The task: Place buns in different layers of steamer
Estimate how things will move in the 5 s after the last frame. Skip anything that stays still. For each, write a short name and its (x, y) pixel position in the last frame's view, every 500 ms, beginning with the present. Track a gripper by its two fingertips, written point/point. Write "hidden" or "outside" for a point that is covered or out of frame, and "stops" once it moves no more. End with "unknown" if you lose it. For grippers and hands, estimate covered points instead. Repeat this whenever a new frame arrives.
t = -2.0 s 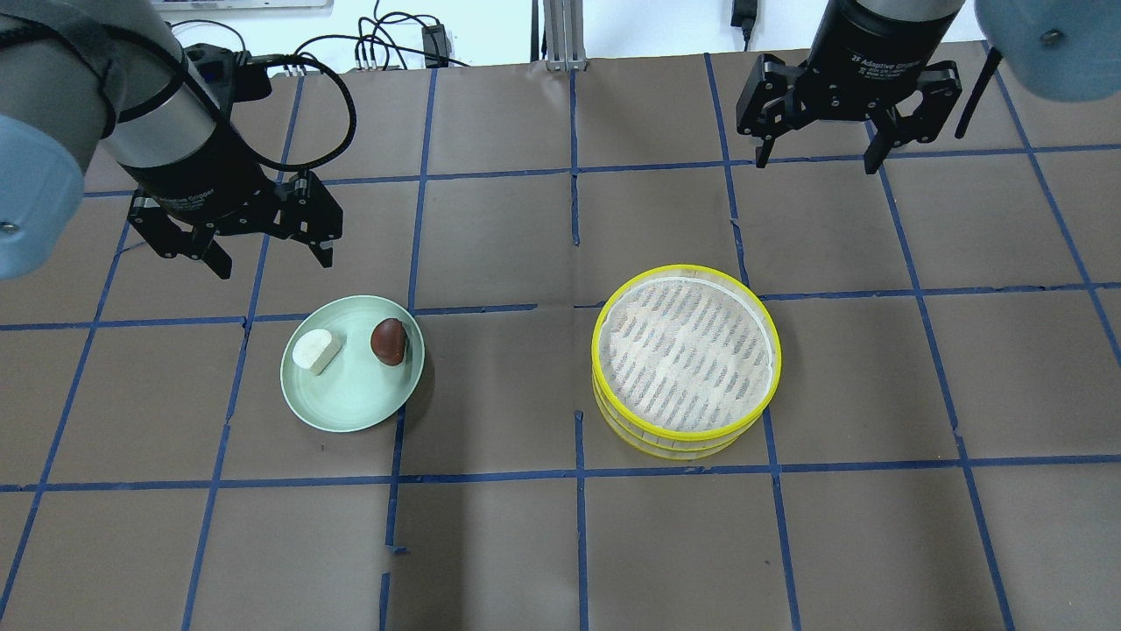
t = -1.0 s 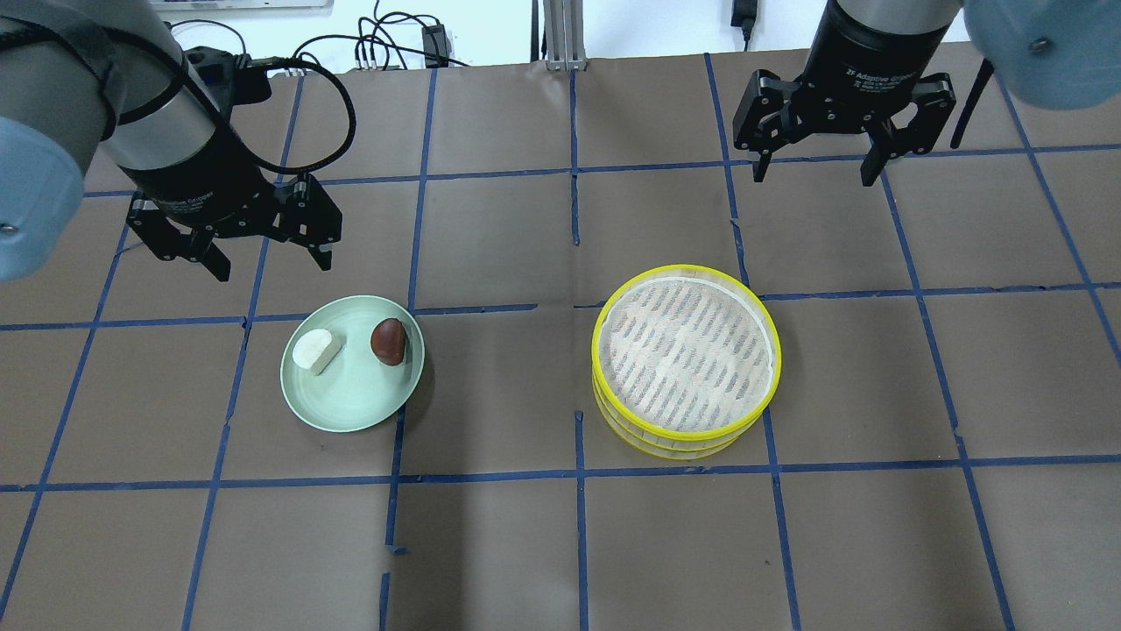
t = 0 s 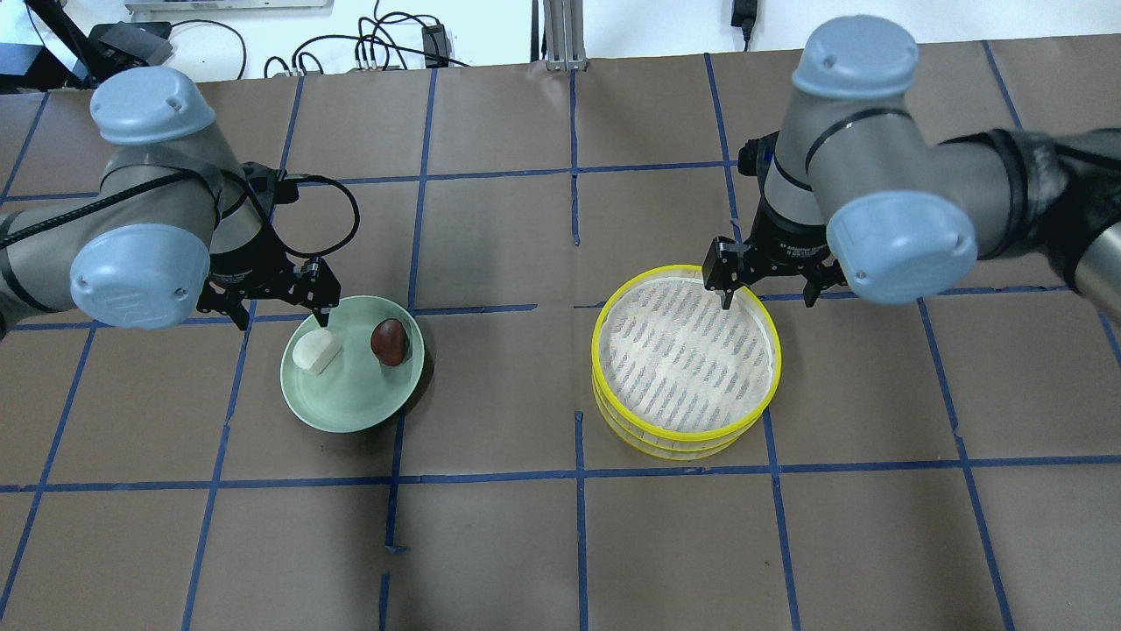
white bun: (315, 351) (315, 351) (315, 351) (314, 347) (310, 339) (307, 332) (412, 328) (523, 325) (634, 321) hidden hidden
yellow steamer layer: (685, 356) (685, 356) (685, 356) (700, 343) (731, 317) (762, 290) (804, 297) (847, 305) (889, 313) (851, 313) (799, 312)
robot's left gripper: (249, 322)/(322, 319) (261, 325)/(324, 324) (276, 332)/(338, 324) (290, 344)/(344, 335) (315, 343)/(327, 341) (306, 320)/(313, 319) (354, 278)/(362, 276) (502, 261)/(509, 257) (629, 304)/(635, 300) (645, 330)/(667, 314) (536, 296)/(600, 277)
robot's right gripper: (730, 299)/(806, 298) (743, 317)/(813, 311) (751, 324)/(813, 317) (769, 326)/(788, 324) (776, 320)/(783, 319) (847, 277)/(853, 276) (954, 276)/(961, 274) (975, 284)/(981, 283) (976, 286)/(982, 284) (977, 287)/(983, 286) (957, 288)/(964, 287)

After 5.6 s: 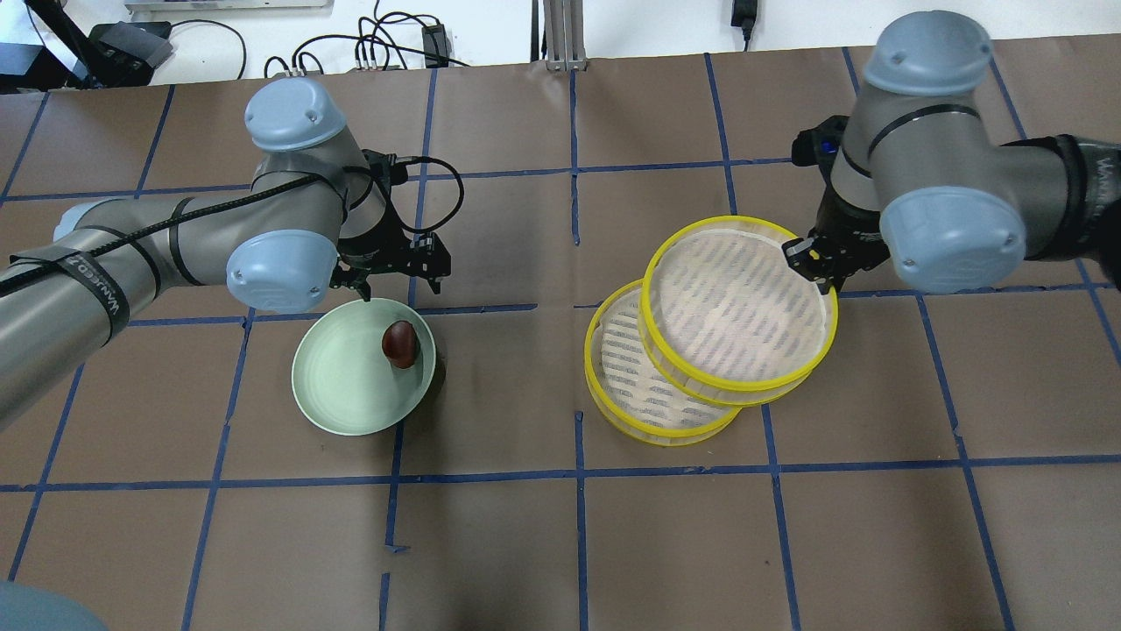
brown bun: (401, 344) (401, 344) (398, 335) (393, 321) (407, 296) (448, 264) (483, 258) (547, 271) (611, 306) (618, 327) (606, 333)
yellow steamer layer: (737, 310) (695, 317) (678, 325) (679, 335) (676, 341) stops
robot's left gripper: (371, 292)/(435, 285) (357, 335)/(419, 331) (371, 345)/(411, 342) (388, 335)/(392, 335) (394, 281)/(398, 280) (444, 260)/(448, 259) (471, 256)/(474, 255) (530, 264)/(534, 262) (627, 295)/(631, 293) (616, 303)/(655, 278) (464, 254)/(536, 227)
robot's right gripper: (830, 285)/(836, 284) (776, 297)/(782, 296) (761, 308)/(768, 307) (767, 317)/(774, 317) (762, 324)/(768, 323) (757, 327)/(764, 326) (751, 315)/(786, 310) (782, 228)/(870, 221) (794, 157)/(896, 157) stops

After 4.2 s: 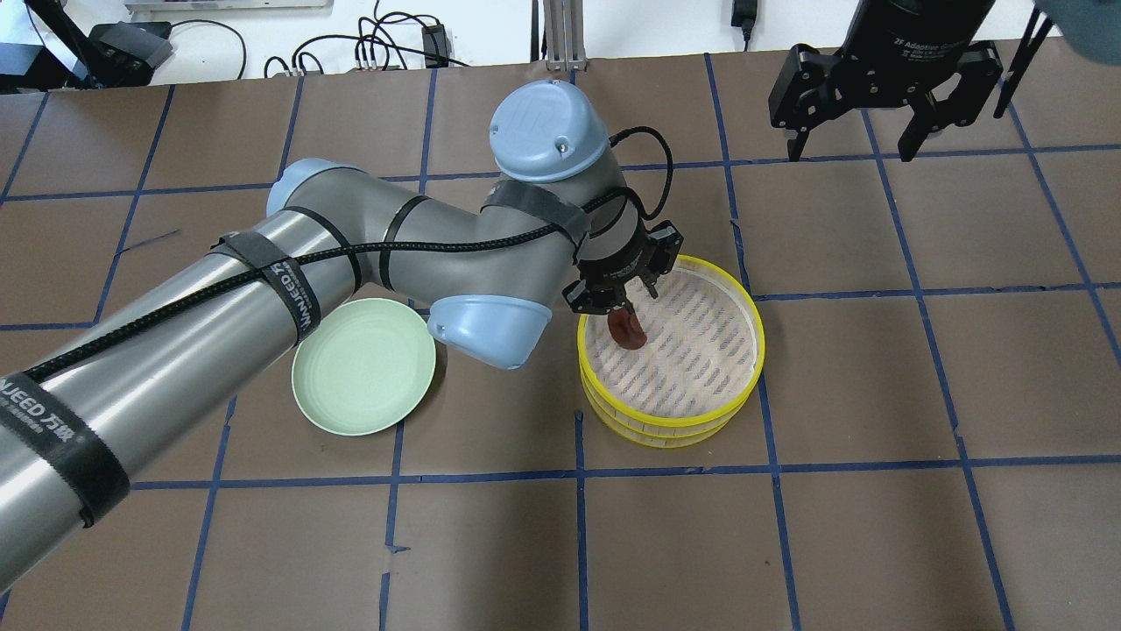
brown bun: (625, 324) (613, 329) (604, 333) stops
robot's left gripper: (636, 301)/(645, 295) (575, 287)/(636, 254) (372, 246)/(451, 225) (224, 271)/(319, 260) (212, 287)/(309, 277) (212, 288)/(309, 278) (209, 282)/(307, 271) (217, 282)/(314, 267) stops

